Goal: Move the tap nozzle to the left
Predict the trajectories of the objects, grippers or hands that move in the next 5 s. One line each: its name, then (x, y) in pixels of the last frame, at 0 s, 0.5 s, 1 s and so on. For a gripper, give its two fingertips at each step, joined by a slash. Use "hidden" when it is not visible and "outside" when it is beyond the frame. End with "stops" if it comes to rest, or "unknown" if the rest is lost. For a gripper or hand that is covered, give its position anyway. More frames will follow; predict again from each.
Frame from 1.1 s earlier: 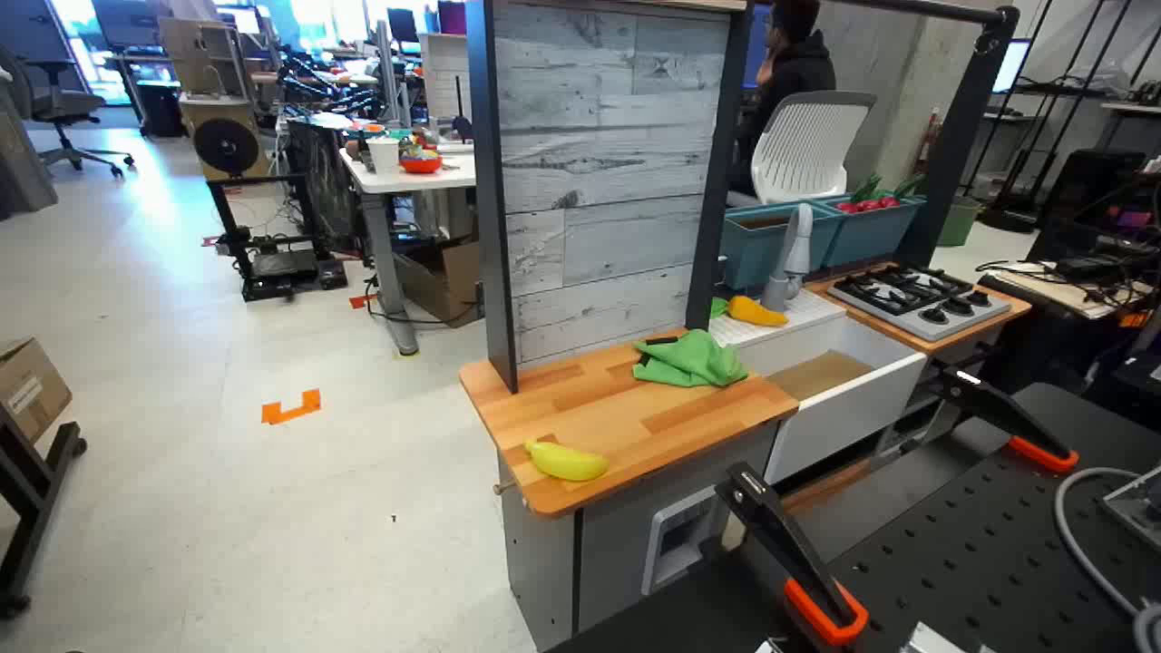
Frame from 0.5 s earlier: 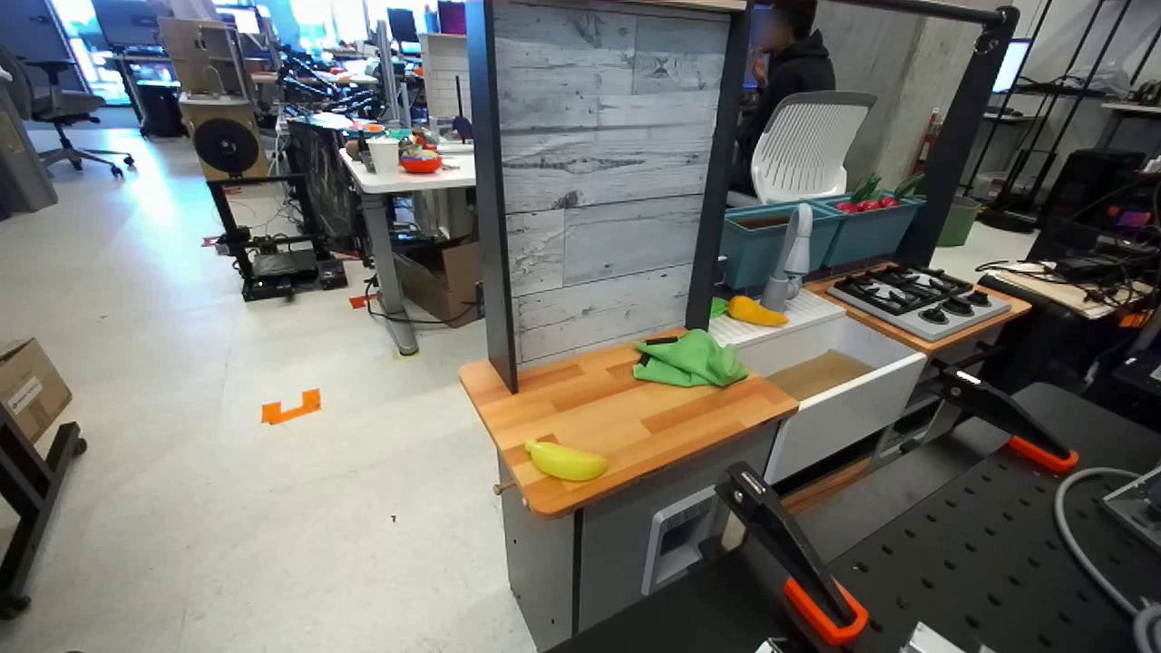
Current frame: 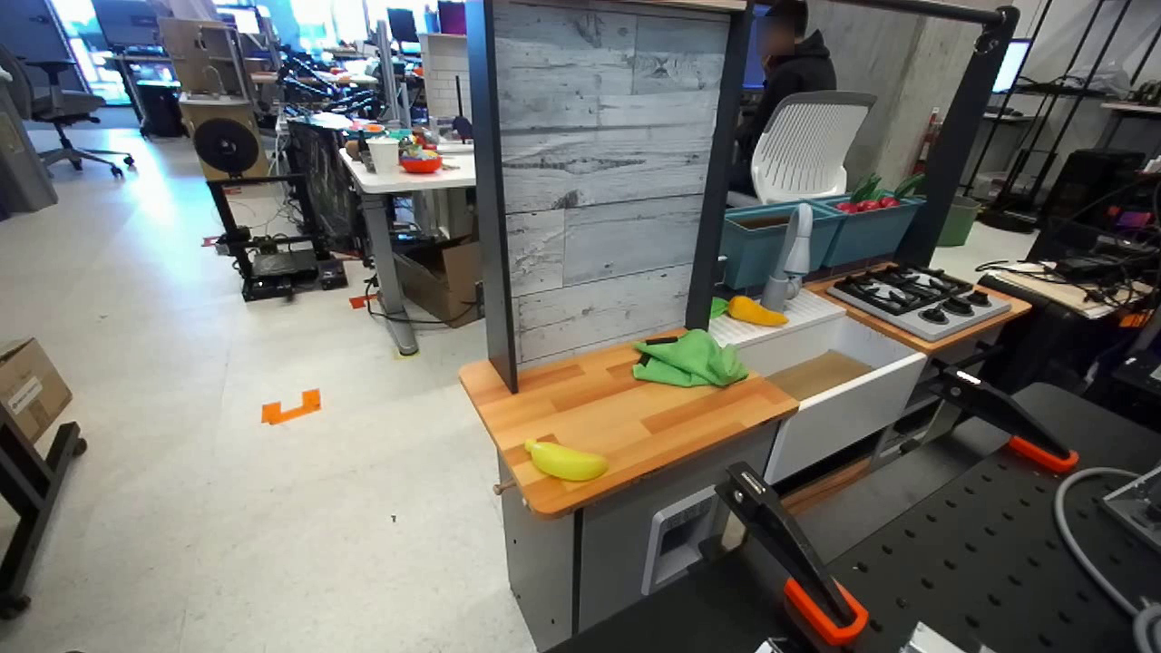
gripper: outside outside outside outside (962, 76)/(861, 60) (926, 140)/(843, 130) (886, 194)/(817, 184) (864, 220)/(801, 209) (838, 234)/(796, 226) (814, 238)/(798, 234) (807, 237)/(791, 234)

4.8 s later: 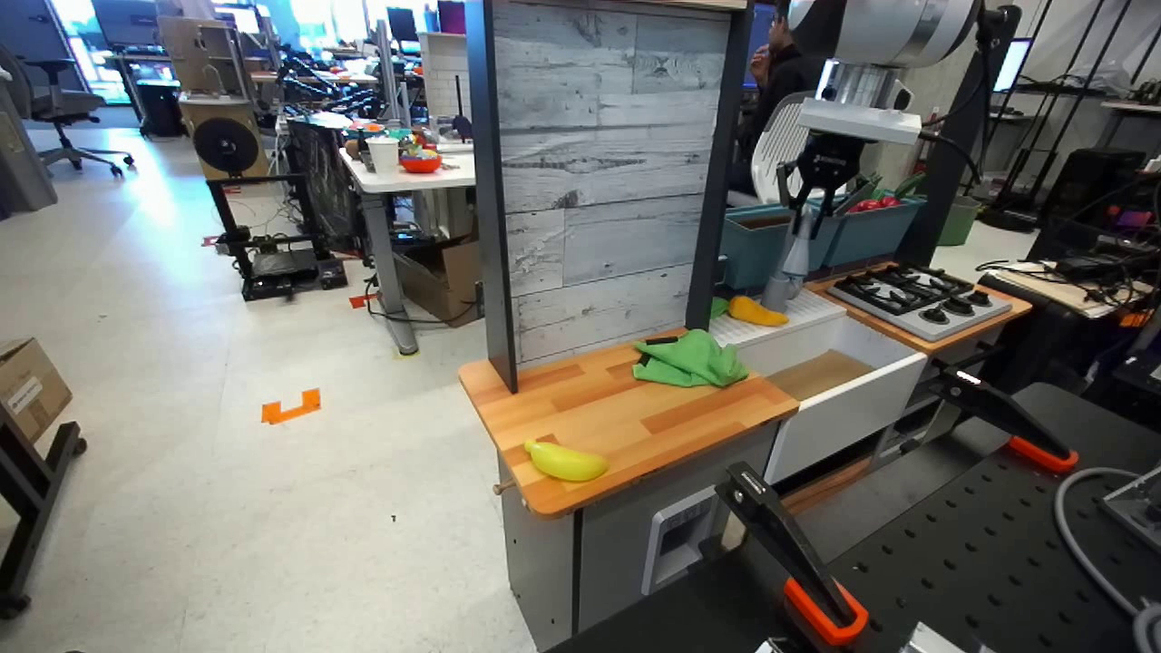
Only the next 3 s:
gripper: (812, 237)/(796, 234) (798, 236)/(782, 232) (737, 206)/(724, 199) (734, 197)/(720, 190) (756, 203)/(721, 185) (802, 193)/(748, 168) (837, 175)/(777, 148)

